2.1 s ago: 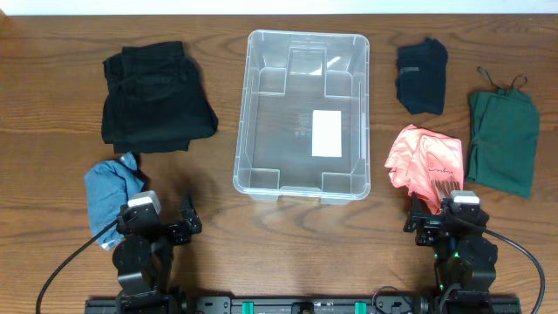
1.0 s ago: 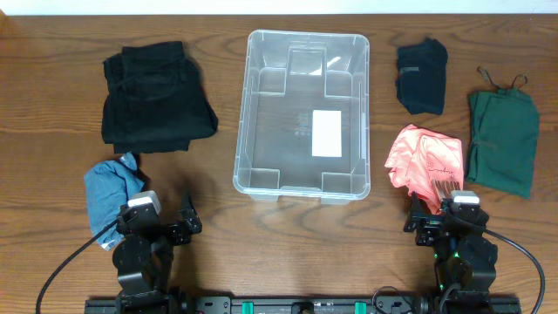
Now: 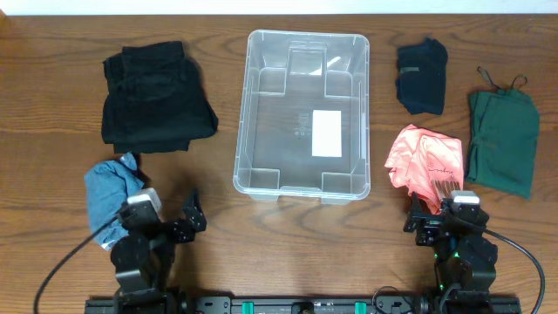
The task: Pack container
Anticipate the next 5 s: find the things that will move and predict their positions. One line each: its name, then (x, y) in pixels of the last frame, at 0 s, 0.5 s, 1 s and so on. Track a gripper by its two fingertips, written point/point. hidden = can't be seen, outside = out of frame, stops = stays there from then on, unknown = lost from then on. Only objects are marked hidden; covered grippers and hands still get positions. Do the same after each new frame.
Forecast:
black folded garment: (157, 99) (157, 99) (157, 99) (157, 99) (157, 99) (158, 98) (162, 81) (169, 40) (281, 61) (311, 72) (316, 83)
robot's left gripper: (153, 196)/(193, 188) (111, 112)/(157, 93) (82, 84)/(115, 57) (97, 116)/(121, 91) (111, 134)/(130, 109) (120, 117)/(131, 98) (131, 98)/(132, 95) (141, 17)/(144, 16) (253, 38)/(257, 38) (297, 59)/(302, 57) (293, 82)/(298, 80)

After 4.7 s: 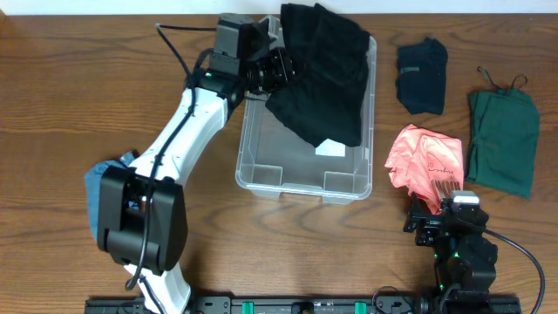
black folded garment: (321, 76) (313, 88) (307, 101) (306, 108) (306, 111) stops
blue folded garment: (113, 199) (113, 199) (113, 199) (113, 199) (113, 199) (113, 199) (113, 199) (113, 199) (115, 194) (121, 176) (127, 158)
robot's left gripper: (303, 69)/(307, 67) (290, 87)/(296, 84) (282, 77)/(302, 66) (279, 61)/(306, 60) (277, 97)/(298, 100) (273, 92)/(296, 94) (128, 89)/(164, 74) (53, 192)/(79, 157) (89, 224)/(107, 190) (110, 214)/(125, 186) (124, 174)/(135, 147)

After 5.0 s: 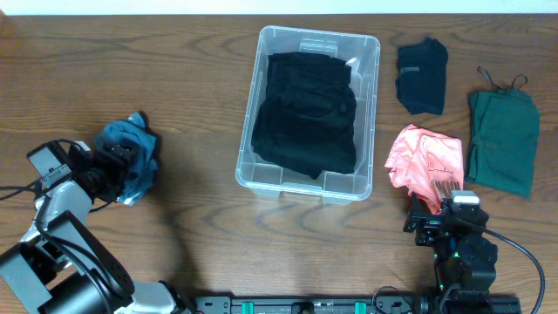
blue folded garment: (127, 158) (131, 156) (133, 154) (133, 154) (133, 154) (138, 151) (134, 128) (186, 98) (249, 96) (291, 111) (330, 119)
robot's left gripper: (124, 174)/(135, 147) (128, 147)/(134, 122) (95, 179)/(109, 149) (101, 190)/(118, 163) (111, 171)/(125, 147) (121, 161)/(130, 144) (129, 138)/(129, 138) (166, 81)/(166, 81) (282, 96)/(282, 96) (302, 109)/(303, 109) (326, 108)/(327, 107)

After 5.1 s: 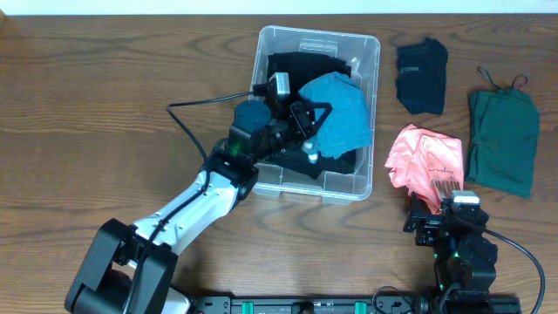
blue folded garment: (336, 115) (343, 128) (335, 148) (334, 150) (333, 151) stops
robot's left gripper: (330, 105)/(330, 105) (340, 119)/(341, 119) (325, 140)/(325, 140) (308, 144)/(324, 134) (294, 143)/(324, 130) (294, 111)/(321, 115) (308, 128)/(326, 135) (305, 129)/(328, 138) (206, 68)/(261, 71) (89, 133)/(142, 113) (88, 134)/(141, 114)
robot's right gripper: (414, 193)/(461, 196) (414, 193)/(461, 197) (414, 193)/(461, 196) (414, 193)/(461, 197) (414, 193)/(461, 197) (414, 193)/(461, 197) (414, 193)/(461, 196) (414, 193)/(461, 197) (414, 193)/(461, 197) (414, 193)/(461, 196) (422, 164)/(472, 163)

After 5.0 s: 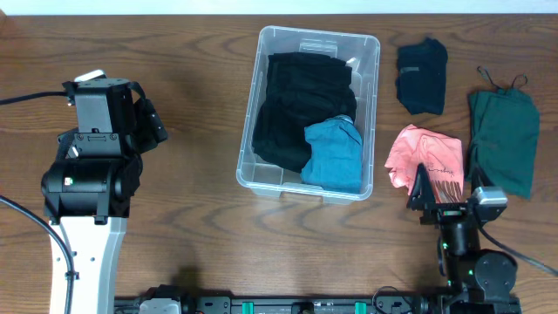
green folded garment: (503, 140) (503, 140) (503, 140) (503, 140) (503, 140) (502, 141) (500, 141) (498, 141) (491, 127) (454, 35) (355, 41)
robot's right gripper: (422, 164)/(472, 163) (421, 86)/(472, 84) (445, 57)/(488, 65) (547, 111)/outside (532, 148)/(552, 176) (528, 143)/(546, 168) (512, 137)/(521, 160) (508, 152)/(511, 163) (506, 140)/(506, 140) (492, 19)/(492, 19) (368, 12)/(368, 12)

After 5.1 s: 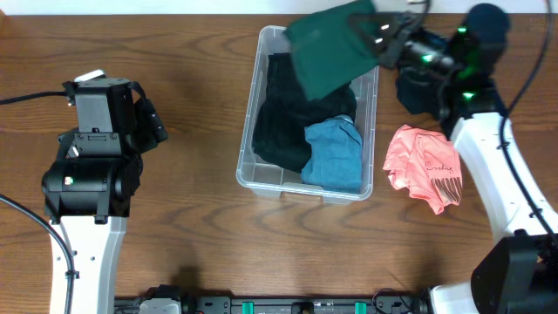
green folded garment: (333, 48) (310, 63) (294, 63) (280, 68) (272, 62) (273, 66) (271, 67) (284, 61) (315, 66) (305, 82) (294, 98)
robot's right gripper: (348, 22)/(348, 22) (322, 36)/(322, 36) (289, 67)/(289, 67) (274, 73)/(274, 73) (279, 37)/(279, 37) (286, 47)/(286, 47) (284, 47)/(284, 47) (297, 42)/(297, 42) (312, 50)/(312, 50) (310, 60)/(310, 60) (301, 75)/(301, 75)

